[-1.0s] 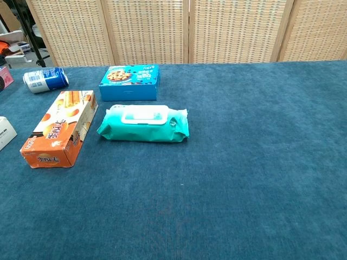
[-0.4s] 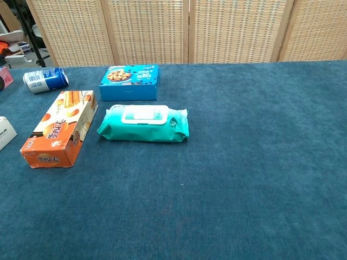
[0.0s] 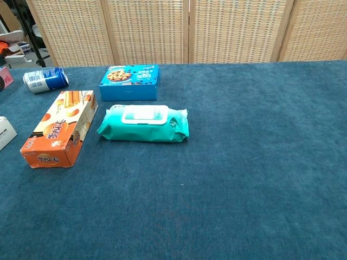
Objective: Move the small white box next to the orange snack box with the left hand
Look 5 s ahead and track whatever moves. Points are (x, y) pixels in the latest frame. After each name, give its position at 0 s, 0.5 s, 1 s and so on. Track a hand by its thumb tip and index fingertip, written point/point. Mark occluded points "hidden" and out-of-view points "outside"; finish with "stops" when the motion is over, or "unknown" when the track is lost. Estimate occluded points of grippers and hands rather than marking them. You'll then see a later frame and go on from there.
small white box: (4, 133) (4, 133) (3, 134) (3, 94) (3, 108) (5, 140) (6, 150) (6, 163) (6, 162) (6, 161) (6, 158)
left hand: outside (16, 107)/(12, 97) outside outside outside outside outside outside outside outside (2, 90)/(0, 87)

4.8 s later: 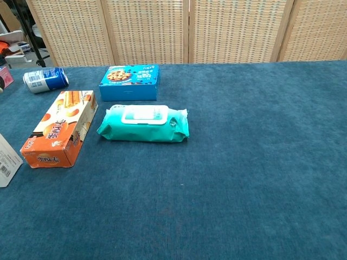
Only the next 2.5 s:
small white box: (6, 161) (7, 154) (14, 137) (21, 163) (22, 190) (22, 193)
orange snack box: (61, 129) (61, 129) (66, 130) (69, 130) stops

